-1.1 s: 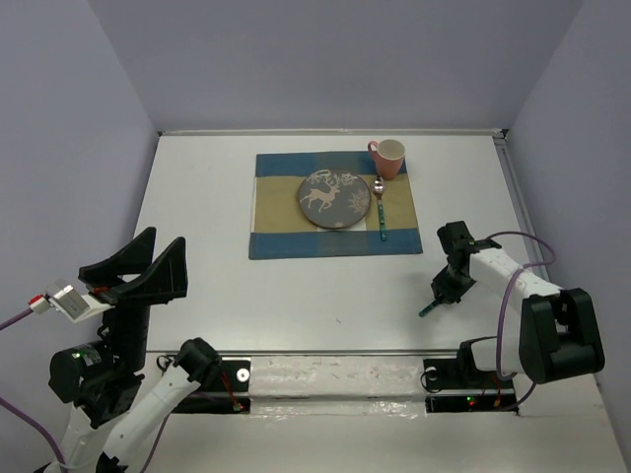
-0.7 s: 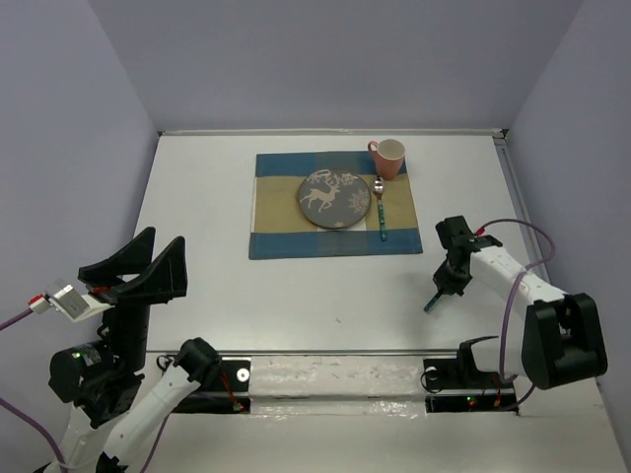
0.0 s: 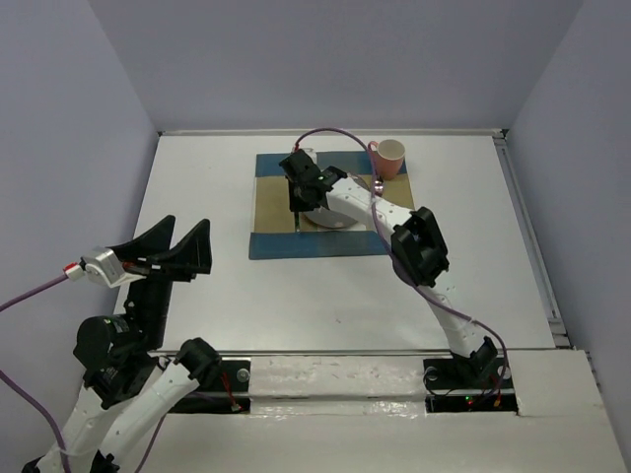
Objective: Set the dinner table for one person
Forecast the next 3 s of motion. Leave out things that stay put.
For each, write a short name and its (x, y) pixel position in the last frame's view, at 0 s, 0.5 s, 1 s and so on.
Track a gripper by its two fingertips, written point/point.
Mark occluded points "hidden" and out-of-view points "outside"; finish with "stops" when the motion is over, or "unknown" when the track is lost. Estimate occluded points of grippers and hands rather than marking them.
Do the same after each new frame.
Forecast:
fork with green handle: (295, 198) (287, 203) (286, 206) (286, 209) stops
robot's left gripper: (173, 214)/(207, 217) (174, 211)/(209, 212) (175, 210)/(210, 212) (176, 210)/(211, 212) (175, 210)/(211, 212) (177, 209)/(212, 210) (184, 206)/(221, 206)
robot's right gripper: (298, 206)/(298, 206) (287, 211)/(287, 211) (286, 215)/(286, 215) (286, 218)/(287, 218) (281, 216)/(292, 217) (279, 201)/(296, 199) (358, 200)/(390, 191)

